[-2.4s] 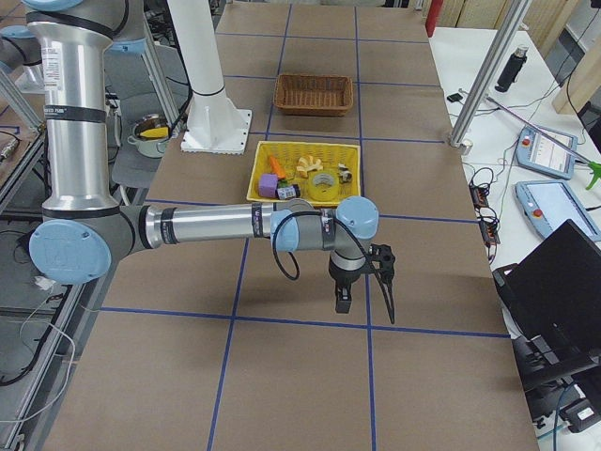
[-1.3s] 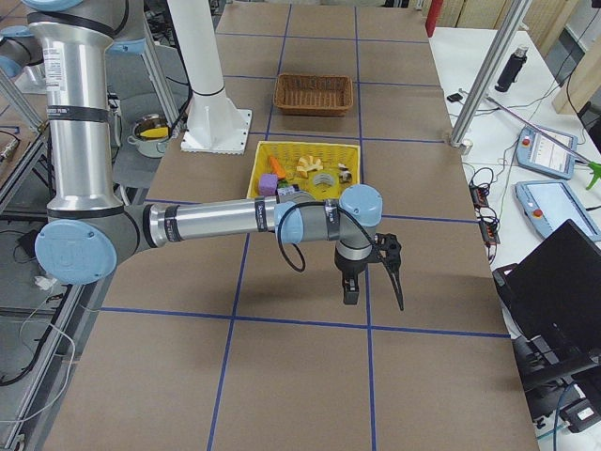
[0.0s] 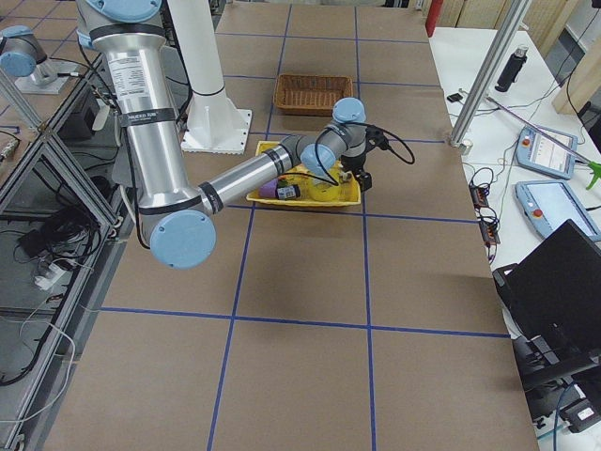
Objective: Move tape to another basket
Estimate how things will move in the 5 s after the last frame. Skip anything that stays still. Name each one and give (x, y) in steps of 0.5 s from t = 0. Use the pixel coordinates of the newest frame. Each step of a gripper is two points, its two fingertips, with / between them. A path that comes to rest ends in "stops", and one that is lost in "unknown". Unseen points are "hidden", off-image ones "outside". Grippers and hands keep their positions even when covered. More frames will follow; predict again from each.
yellow tape roll: (324, 186) (324, 186) (325, 186) (327, 185) (329, 185) (353, 164) (358, 132) (358, 108) (357, 86) (352, 78) (347, 70)
robot's left gripper: outside outside outside outside outside outside outside (362, 19)/(354, 19) (354, 43)/(348, 36) (343, 61)/(337, 52) (341, 64)/(334, 56)
robot's right gripper: (348, 172)/(364, 190) (331, 173)/(345, 188) (324, 183)/(337, 195) (321, 189)/(329, 196) (337, 192)/(341, 195) (360, 175)/(363, 178) (365, 143)/(368, 148) (363, 119)/(365, 123) (357, 89)/(358, 94) (349, 81)/(351, 86) (346, 76)/(348, 81)

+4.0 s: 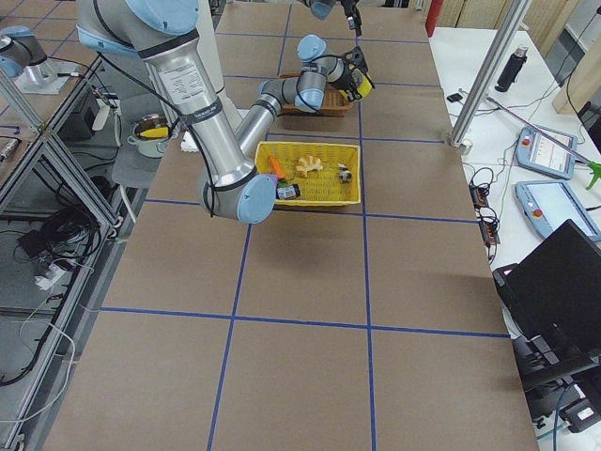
yellow tape roll: (357, 86) (352, 78) (347, 70) (345, 68) (343, 68) (340, 68) (336, 68) (333, 74) (330, 81) (328, 84) (327, 87)
robot's left gripper: (354, 43)/(348, 36) (343, 61)/(337, 52) (341, 64)/(334, 56) (337, 67)/(333, 61) (339, 66)/(335, 61) (336, 68)/(334, 63) (332, 69)/(335, 63) (328, 77)/(331, 72) (325, 81)/(327, 77) (323, 90)/(325, 87) (323, 90)/(323, 87)
robot's right gripper: (357, 89)/(358, 94) (349, 81)/(351, 86) (346, 76)/(348, 81) (344, 75)/(345, 79) (329, 64)/(337, 84) (353, 81)/(359, 103) (383, 121)/(389, 144) (390, 178)/(399, 202) (364, 239)/(374, 269) (342, 266)/(352, 298) (340, 270)/(348, 302)

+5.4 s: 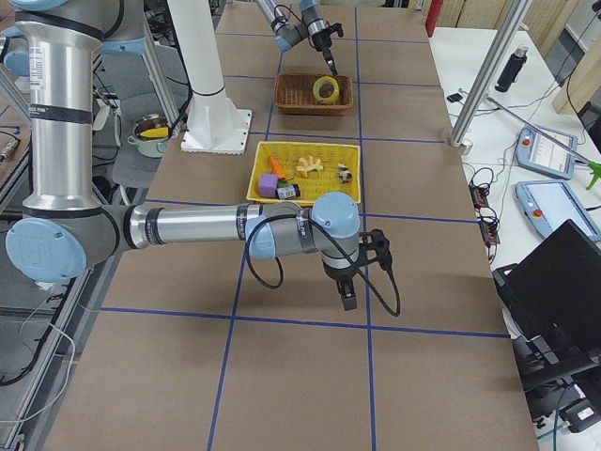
robot's left gripper: (332, 77)/(330, 73) (345, 61)/(342, 59) (360, 32)/(356, 37) outside/(358, 0) outside outside outside stops
robot's right gripper: (339, 270)/(348, 303) (338, 272)/(346, 304) (334, 278)/(341, 310) (332, 283)/(339, 316) (332, 286)/(338, 319) (335, 282)/(342, 315) (338, 278)/(343, 311) (337, 279)/(343, 312) (337, 280)/(343, 313) (332, 282)/(337, 315) (331, 283)/(336, 316)

